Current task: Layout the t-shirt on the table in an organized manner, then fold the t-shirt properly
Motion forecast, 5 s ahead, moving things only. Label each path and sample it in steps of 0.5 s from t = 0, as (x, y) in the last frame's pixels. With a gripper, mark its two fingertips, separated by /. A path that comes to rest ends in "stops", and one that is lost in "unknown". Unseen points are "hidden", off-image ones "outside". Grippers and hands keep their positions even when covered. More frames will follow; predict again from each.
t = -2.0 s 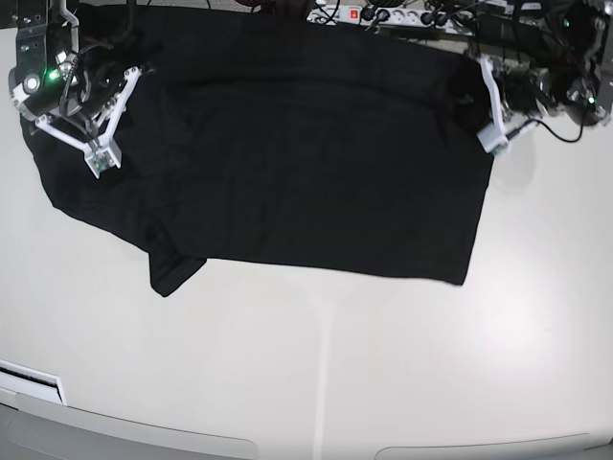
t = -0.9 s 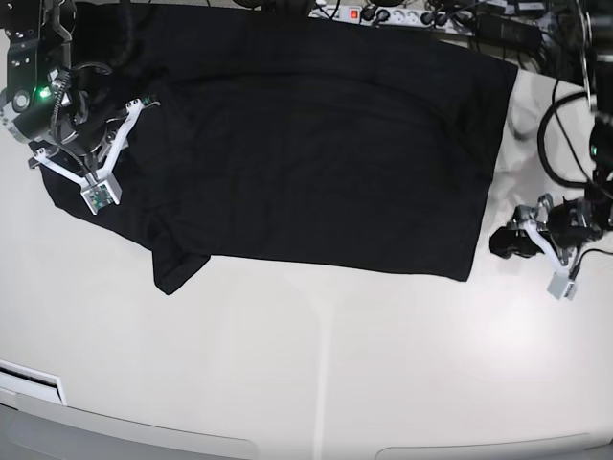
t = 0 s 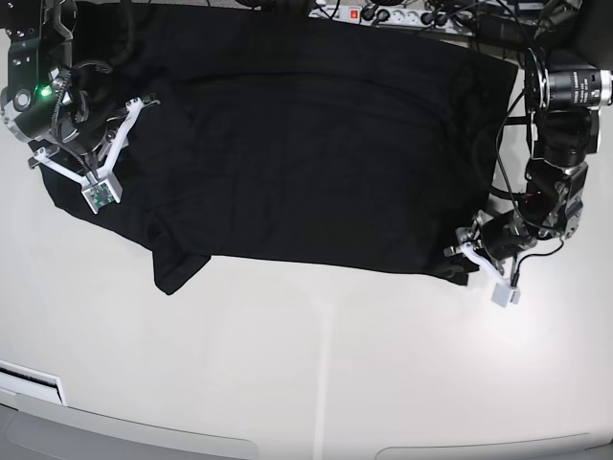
black t-shirt: (278, 144) (293, 146) (298, 146) (298, 146) (298, 146) (292, 199) (294, 182) (291, 153) (288, 145) stops
robot's left gripper: (454, 260)/(442, 262) (493, 252)/(493, 252) (491, 252)/(491, 252) (491, 252)/(490, 252) (485, 252)/(485, 252) (492, 320)/(492, 320) (515, 291)/(514, 291) (512, 215)/(511, 215) (510, 208)/(510, 208) (515, 189)/(500, 192) (515, 190)/(500, 193)
robot's right gripper: (126, 154)/(116, 158) (90, 222)/(51, 227) (120, 249)/(93, 244) (135, 232)/(117, 227) (128, 247)/(125, 246) (112, 288)/(110, 287) (103, 243)/(100, 244) (98, 201)/(95, 202) (97, 189)/(94, 190) (113, 238)/(88, 246) (175, 218)/(153, 220)

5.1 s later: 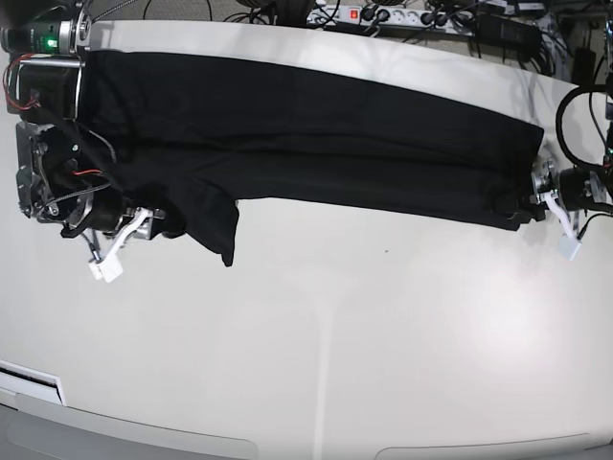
black t-shirt: (287, 142) (289, 140) (291, 137) (291, 137) (291, 137) (291, 137) (292, 138) (292, 140) (298, 141) (326, 145) (330, 148)
robot's left gripper: (514, 191)/(499, 195) (514, 196)/(499, 200) (505, 198)/(490, 203) (505, 199)/(490, 203) (507, 204)/(493, 210) (532, 216)/(521, 226) (540, 208)/(525, 214) (543, 189)/(525, 191) (482, 168)/(478, 166) (540, 195)/(538, 194) (496, 197)/(494, 195)
robot's right gripper: (186, 218)/(165, 219) (191, 215)/(189, 215) (221, 177)/(219, 179) (220, 117)/(216, 122) (138, 132)/(132, 135) (155, 135)/(154, 136) (169, 125)/(168, 126) (171, 116)/(170, 117) (170, 121)/(169, 122) (184, 137)/(183, 138) (190, 156)/(185, 160)

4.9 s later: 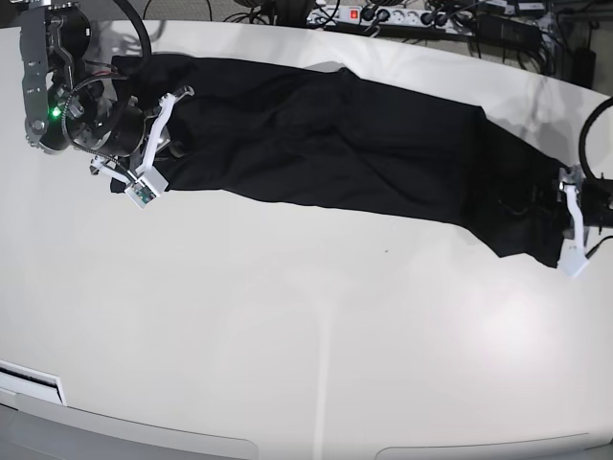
black t-shirt: (337, 149) (300, 144) (282, 137) (280, 134) (280, 134) (280, 134) (241, 134) (182, 140) (232, 158) (284, 153) (291, 151)
robot's left gripper: (514, 200)/(512, 199) (403, 186)/(402, 185) (359, 174)/(347, 153) (413, 220)/(413, 220) (475, 215)/(475, 214) (480, 216)/(480, 216) (480, 218)/(480, 218) (483, 218)/(483, 218) (483, 220)/(483, 219) (478, 218)/(478, 218) (406, 165)/(406, 165)
robot's right gripper: (190, 151)/(185, 154) (198, 162)/(193, 165) (198, 170)/(176, 184) (136, 161)/(113, 169) (129, 136)/(106, 136) (165, 119)/(149, 115) (168, 120)/(166, 121) (99, 148)/(95, 150) (265, 154)/(261, 158) (334, 130)/(297, 181) (246, 213)/(244, 214)

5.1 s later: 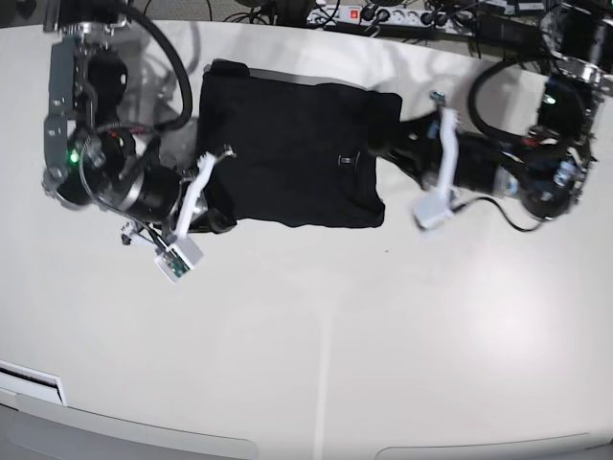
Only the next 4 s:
black t-shirt: (292, 150) (288, 156) (284, 166) (283, 187) stops
robot's left gripper: (376, 144)/(376, 144) (302, 81)/(302, 81) (335, 167)/(335, 167) (358, 216)/(358, 216) (400, 177)/(400, 177) (469, 56)/(469, 55) outside outside (379, 10)/(379, 9)
robot's right gripper: (240, 221)/(239, 222) (222, 227)/(221, 228) (233, 170)/(232, 170) (206, 185)/(204, 186) (184, 166)/(183, 166) (148, 34)/(147, 35) outside outside outside

